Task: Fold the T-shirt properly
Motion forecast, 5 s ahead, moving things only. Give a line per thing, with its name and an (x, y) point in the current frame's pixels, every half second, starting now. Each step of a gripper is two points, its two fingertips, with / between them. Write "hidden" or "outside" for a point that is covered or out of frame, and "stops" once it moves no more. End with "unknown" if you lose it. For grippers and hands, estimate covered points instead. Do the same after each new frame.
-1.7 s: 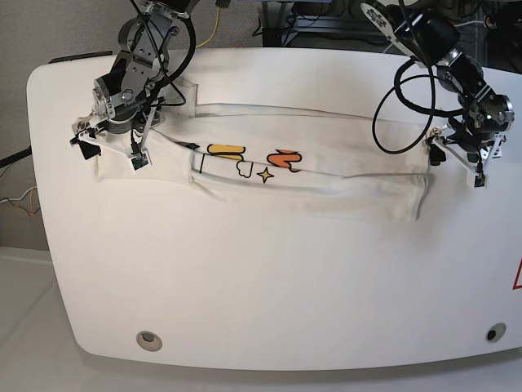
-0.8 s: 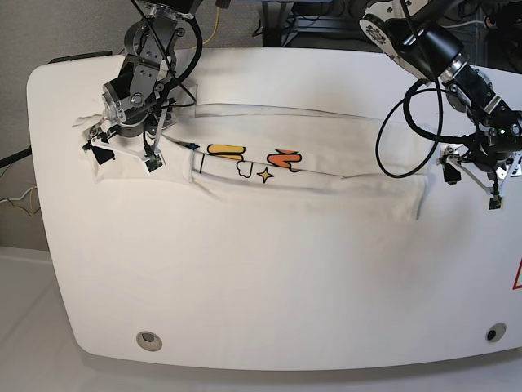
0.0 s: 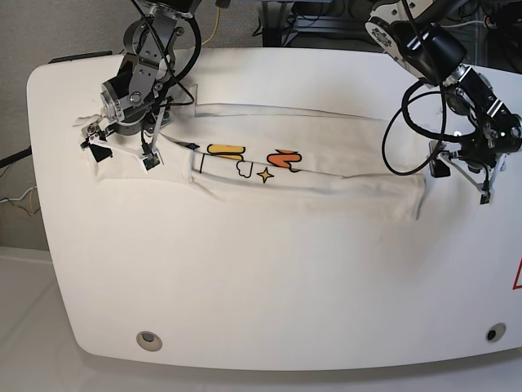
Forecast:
robot's left gripper: (468, 173)/(436, 175) (445, 184)/(412, 183) (439, 182)/(406, 181) (446, 170)/(413, 169) (432, 171)/(401, 171) (423, 177)/(392, 177) (403, 179)/(371, 178) (393, 173)/(387, 172) (397, 172)/(391, 172) (410, 167)/(403, 167) (404, 181)/(397, 181)

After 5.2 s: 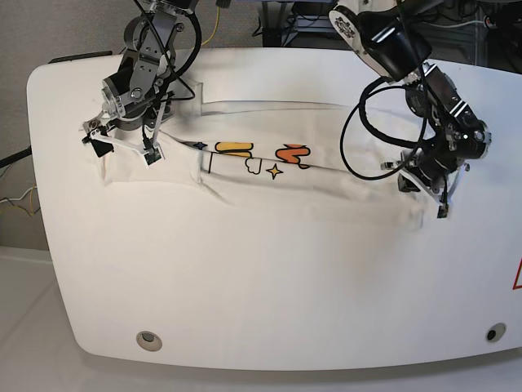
robot's left gripper: (409, 192)/(402, 191) (391, 210)/(383, 210) (379, 211)/(373, 210) (382, 201)/(375, 201) (410, 195)/(403, 194) (423, 190)/(416, 189) (421, 184)/(414, 183) (440, 181)/(432, 181) (448, 181)/(425, 181) (457, 185)/(415, 183) (455, 171)/(413, 170)
robot's right gripper: (146, 126)/(110, 143) (146, 126)/(110, 143) (146, 126)/(111, 143) (146, 127)/(110, 143) (146, 127)/(110, 143) (147, 127)/(111, 143) (147, 127)/(111, 143) (149, 124)/(113, 141) (154, 121)/(119, 138) stops

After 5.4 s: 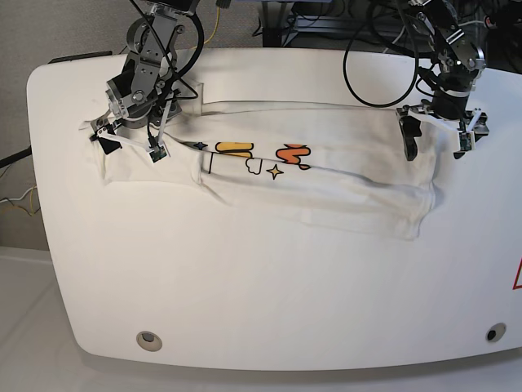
robot's left gripper: (456, 159)/(413, 160) (463, 154)/(420, 155) (449, 137)/(409, 140) (434, 155)/(396, 158) (412, 164)/(373, 164) (388, 161)/(384, 161) (396, 167)/(391, 167) (405, 188)/(401, 188) (405, 188)/(401, 187) (405, 191)/(401, 190) (405, 220)/(400, 219)
robot's right gripper: (154, 123)/(119, 139) (153, 123)/(118, 139) (153, 122)/(118, 139) (153, 122)/(118, 139) (153, 123)/(118, 140) (150, 123)/(115, 141) (150, 124)/(115, 141) (134, 133)/(132, 134) (143, 128)/(141, 129) stops

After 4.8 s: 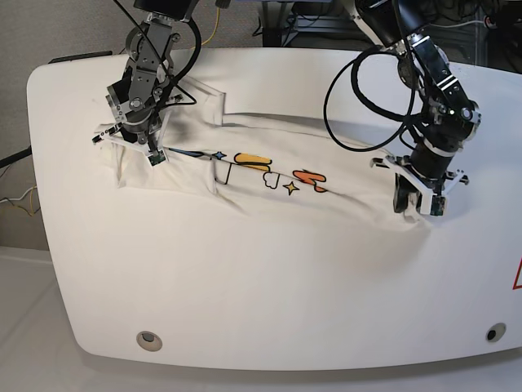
white printed T-shirt: (266, 163) (255, 166) (241, 166) (231, 165) (226, 161) (222, 158) (225, 160) (232, 162) stops
robot's left gripper: (404, 212)/(399, 212) (375, 232)/(370, 231) (316, 232)/(311, 231) (273, 201)/(269, 200) (262, 184)/(258, 183) (237, 168)/(233, 166) (253, 169)/(249, 168) (279, 175)/(267, 171) (300, 178)/(260, 167) (301, 189)/(260, 178) (290, 207)/(246, 196)

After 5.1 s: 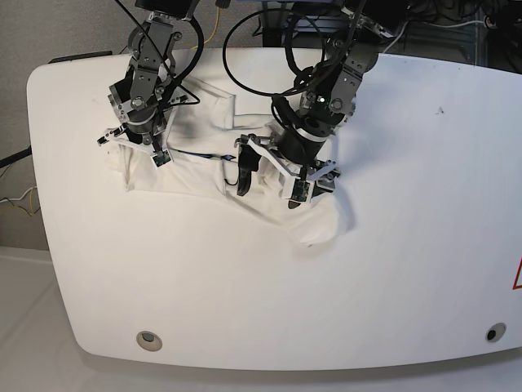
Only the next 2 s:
robot's left gripper: (289, 208)/(245, 197) (322, 207)/(279, 197) (382, 202)/(339, 198) (409, 193)/(367, 189) (423, 195)/(381, 192)
robot's right gripper: (150, 130)/(149, 131) (150, 130)/(149, 131) (150, 131)/(149, 131) (149, 134)/(147, 135) (136, 151)/(134, 152)

